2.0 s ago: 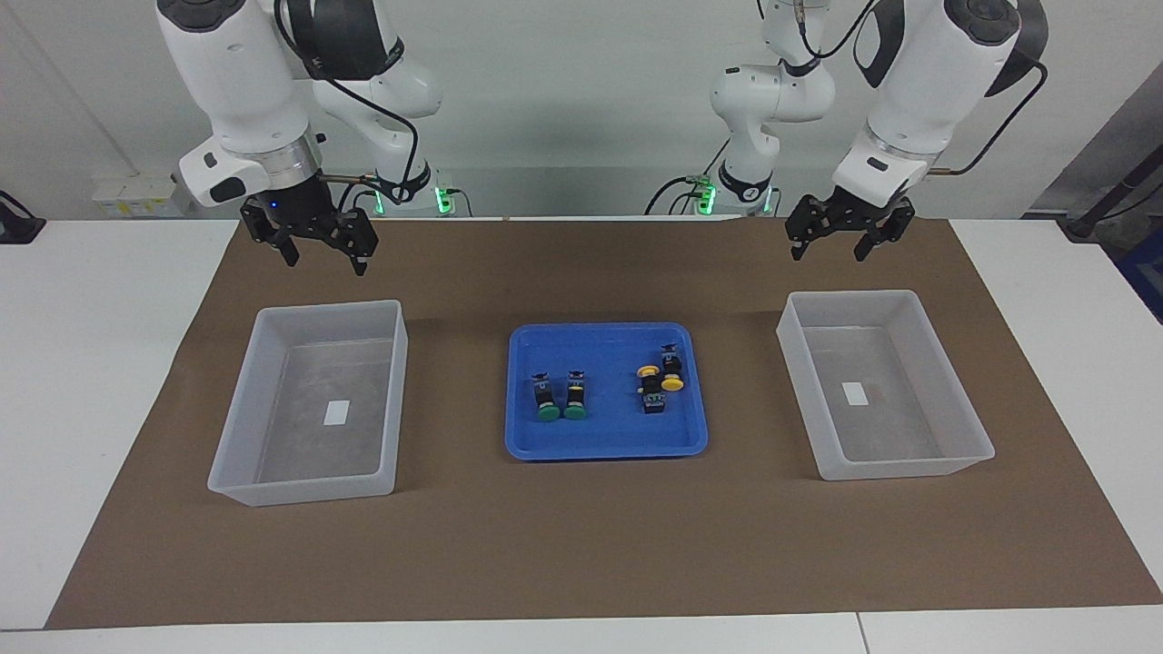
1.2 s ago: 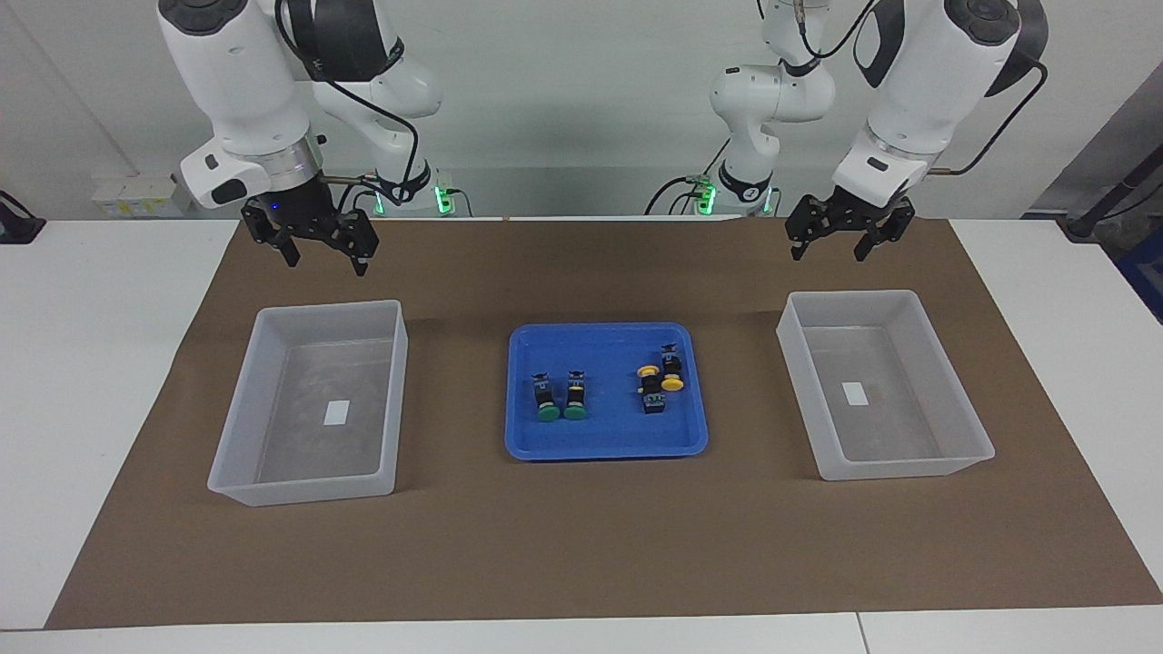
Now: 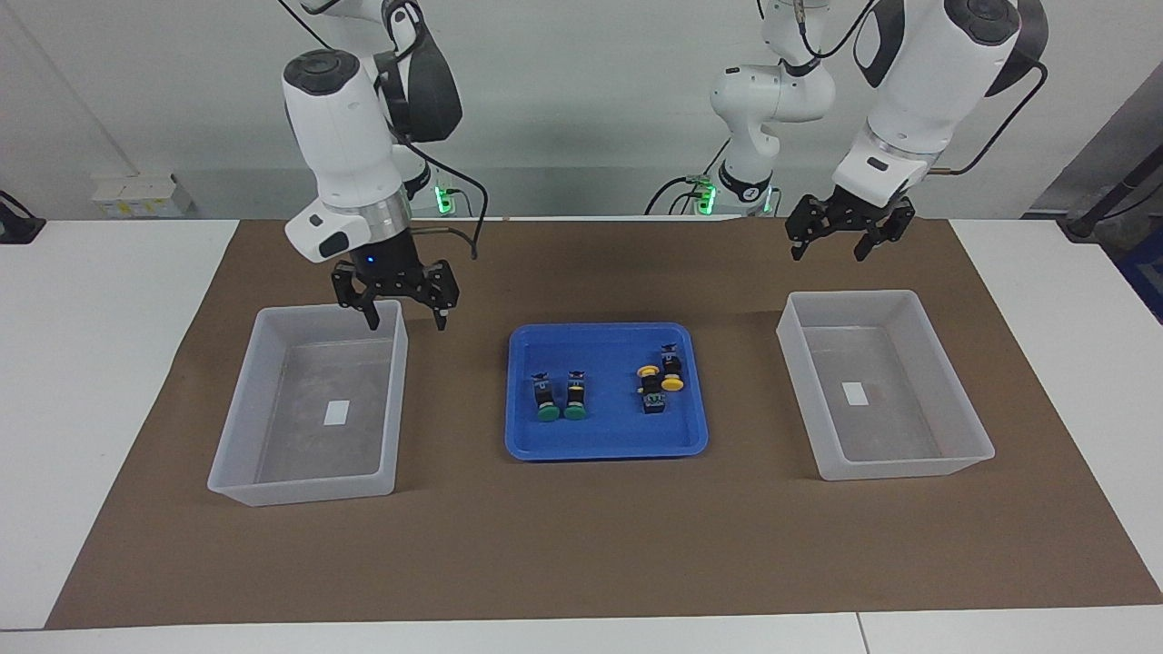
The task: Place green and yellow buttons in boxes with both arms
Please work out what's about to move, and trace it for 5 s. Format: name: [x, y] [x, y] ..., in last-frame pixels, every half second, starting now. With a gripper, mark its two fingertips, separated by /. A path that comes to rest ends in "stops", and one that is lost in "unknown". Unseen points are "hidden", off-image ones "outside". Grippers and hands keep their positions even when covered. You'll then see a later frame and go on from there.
green push button: [545, 398] [545, 398] [545, 398] [545, 398] [543, 399] [489, 391] [363, 384] [294, 398] [279, 413] [296, 416] [306, 415]
robot's left gripper: [800, 255]/[858, 255] [800, 255]/[858, 255] [796, 263]/[854, 263] [723, 308]/[777, 308] [690, 358]/[739, 356] [647, 364]/[694, 364] [650, 360]/[694, 361] [658, 359]/[689, 360] [657, 357]/[682, 358] [650, 357]/[673, 358] [655, 360]/[672, 361]
robot's right gripper: [378, 326]/[439, 327] [472, 382]/[528, 379] [513, 394]/[565, 389] [514, 394]/[561, 389] [530, 398]/[549, 396] [483, 382]/[502, 381] [333, 363]/[353, 365] [292, 396]/[311, 398] [273, 412]/[292, 412] [267, 412]/[305, 412] [304, 400]/[351, 400]

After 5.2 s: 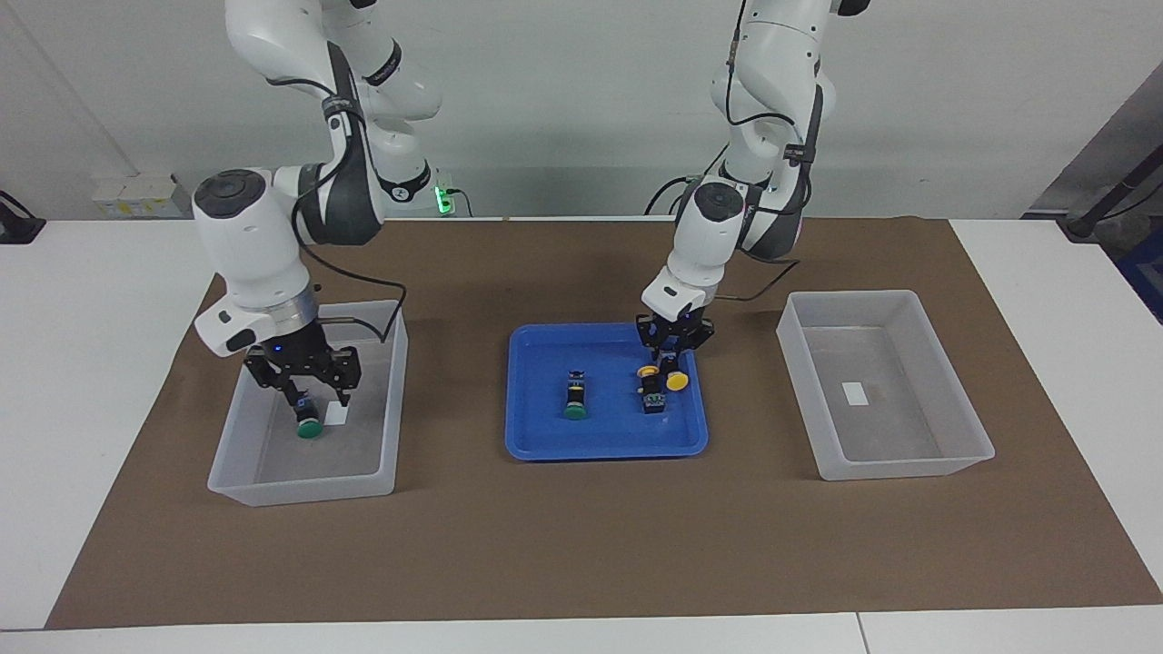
green push button: [574, 394] [574, 394] [574, 394] [574, 394] [572, 394] [559, 395] [408, 367] [343, 380] [339, 406] stops
yellow push button: [672, 369] [683, 369] [814, 373] [855, 375] [849, 378] [828, 376] stops
robot's left gripper: [656, 361]/[673, 362] [709, 355]/[728, 354] [799, 356]/[819, 357] [838, 361]/[858, 363] [827, 359]/[857, 363] [826, 351]/[866, 356] [741, 347]/[777, 348] [676, 353]/[707, 354] [637, 375]/[666, 375] [629, 386]/[658, 386] [633, 390]/[649, 390]
robot's right gripper: [340, 393]/[395, 394] [457, 385]/[507, 389] [536, 389]/[581, 391] [558, 393]/[589, 394] [561, 395]/[578, 395] [499, 379]/[517, 382] [407, 358]/[427, 361] [335, 374]/[356, 373] [328, 406]/[347, 403] [318, 410]/[348, 405] [295, 397]/[351, 397]

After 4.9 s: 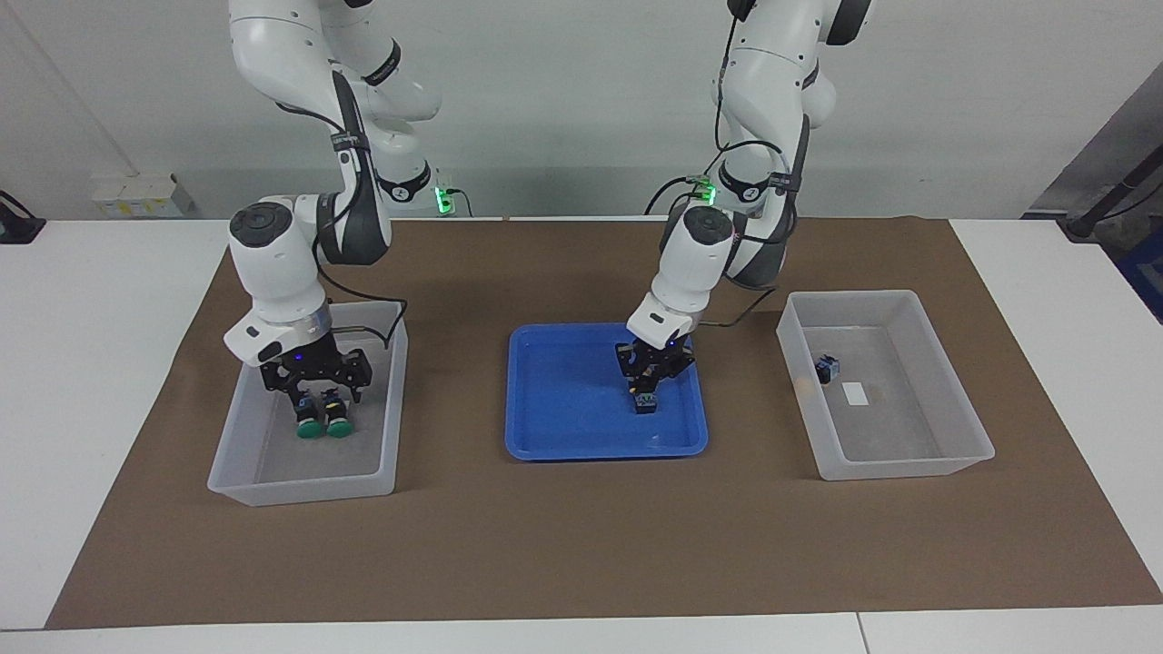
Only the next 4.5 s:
yellow push button: [643, 389] [657, 387] [720, 377] [805, 361] [858, 367] [863, 378] [854, 383] stops
robot's left gripper: [632, 390]/[649, 390] [637, 391]/[653, 390] [707, 376]/[724, 374] [798, 351]/[816, 353] [868, 361]/[885, 362] [863, 361]/[888, 362] [865, 344]/[900, 346] [871, 292]/[909, 295] [871, 223]/[916, 225] [859, 218]/[922, 218]
robot's right gripper: [298, 402]/[354, 400] [280, 362]/[340, 366] [266, 304]/[331, 309] [289, 267]/[353, 268] [301, 265]/[364, 266] [304, 263]/[368, 264] [290, 263]/[354, 265] [278, 262]/[342, 266] [265, 258]/[328, 264] [262, 255]/[324, 261]

